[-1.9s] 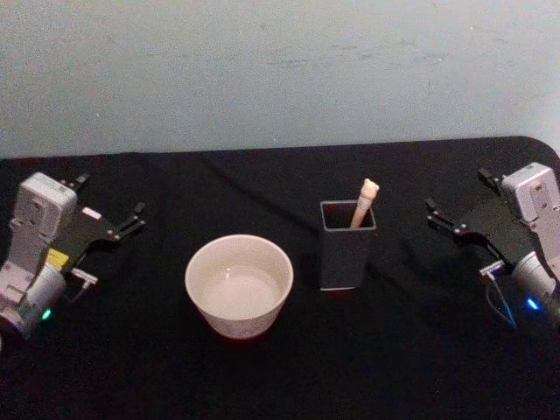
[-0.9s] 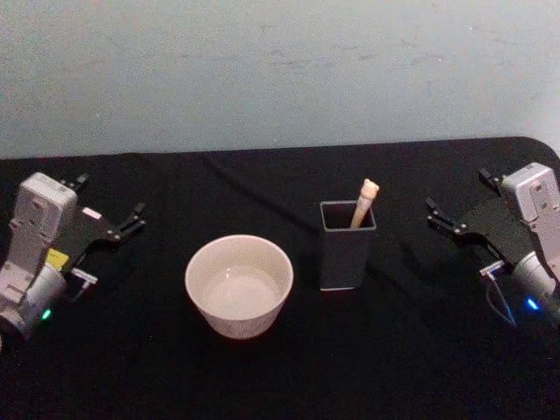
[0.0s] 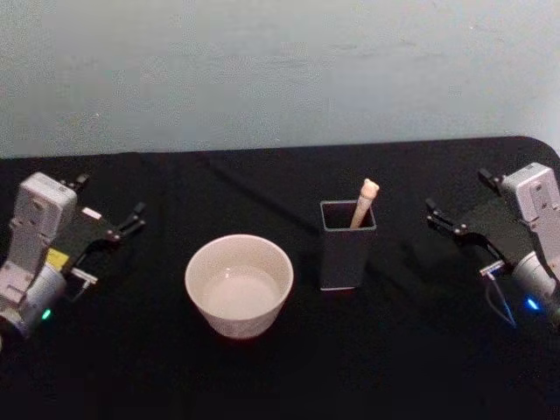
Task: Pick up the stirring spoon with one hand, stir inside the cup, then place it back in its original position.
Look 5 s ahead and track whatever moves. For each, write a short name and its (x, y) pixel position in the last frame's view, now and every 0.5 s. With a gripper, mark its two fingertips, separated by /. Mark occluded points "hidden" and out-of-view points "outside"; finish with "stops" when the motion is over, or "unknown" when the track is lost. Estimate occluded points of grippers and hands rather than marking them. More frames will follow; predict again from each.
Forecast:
metal spoon with beige handle: (354, 228) (354, 228) (354, 228) (354, 228) (354, 228) (354, 228) (354, 228) (355, 228) (355, 226) (356, 210) (358, 177)
robot's right gripper: (433, 203)/(483, 175) (433, 203)/(483, 175) (419, 201)/(468, 173) (381, 217)/(421, 191) (350, 204)/(391, 180) (343, 197)/(383, 174) (345, 195)/(380, 175) (356, 189)/(372, 180) (360, 188)/(369, 182) (359, 172)/(368, 166) (362, 134)/(372, 125)

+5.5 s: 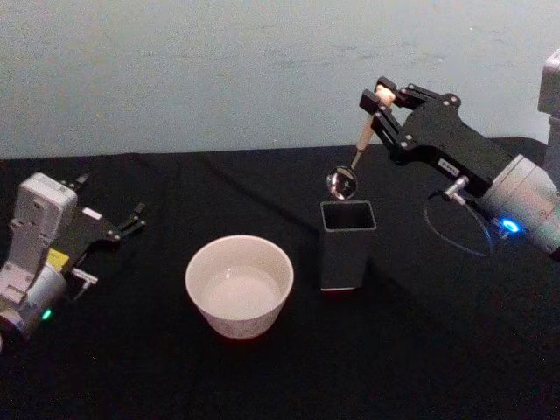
metal spoon with beige handle: (361, 144) (305, 176) (272, 219) (248, 239) (238, 252) (253, 249) (249, 281) (230, 283) (241, 254) (258, 258) (267, 260)
robot's right gripper: (369, 96)/(380, 87) (310, 120)/(320, 111) (268, 181)/(277, 171) (242, 201)/(250, 190) (229, 216)/(237, 204) (244, 214)/(252, 202) (251, 250)/(258, 238) (220, 255)/(228, 243) (235, 217)/(243, 206) (252, 211)/(260, 200) (262, 235)/(270, 223)

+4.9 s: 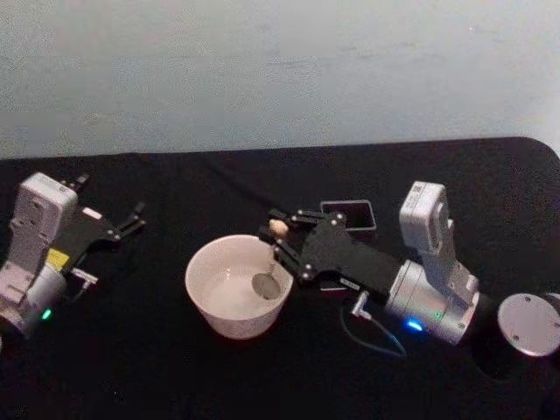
metal spoon with beige handle: (271, 261) (248, 257) (240, 248) (257, 240) (262, 254) (244, 272) (239, 245) (252, 237) (262, 250) (248, 265) (239, 260)
robot's right gripper: (265, 230)/(273, 218) (231, 246)/(239, 233) (233, 211)/(242, 200) (247, 204)/(256, 193) (265, 220)/(273, 209) (234, 243)/(242, 231) (231, 211)/(239, 200) (241, 204)/(250, 194) (261, 212)/(270, 202) (242, 239)/(250, 228) (228, 212)/(237, 202)

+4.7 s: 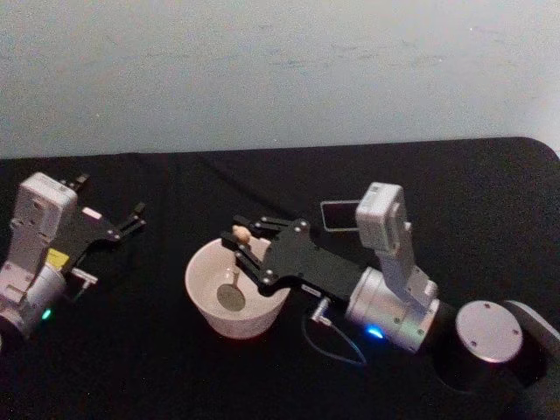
metal spoon with beige handle: (236, 270) (241, 254) (247, 239) (256, 201) (306, 151) (358, 160) (356, 188) (354, 216) (352, 229) (355, 232) (357, 233)
robot's right gripper: (228, 235)/(236, 224) (236, 205)/(245, 195) (239, 204)/(248, 194) (253, 163)/(262, 153) (313, 109)/(324, 99) (364, 117)/(374, 108) (362, 141)/(372, 133) (356, 176)/(366, 169) (353, 189)/(363, 183) (356, 195)/(366, 189) (357, 195)/(367, 189)

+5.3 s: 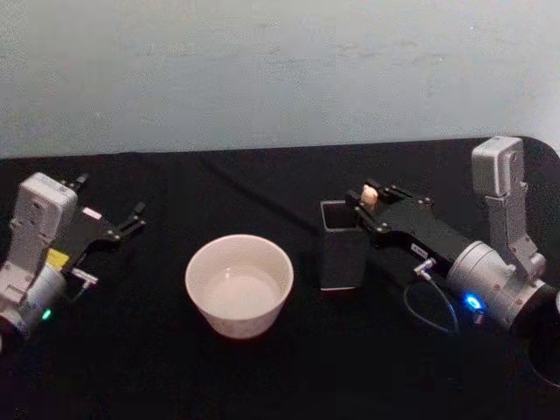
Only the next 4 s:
robot's right gripper: (353, 196)/(369, 187) (342, 202)/(379, 181) (340, 192)/(385, 167) (399, 151)/(451, 134) (391, 209)/(439, 189) stops

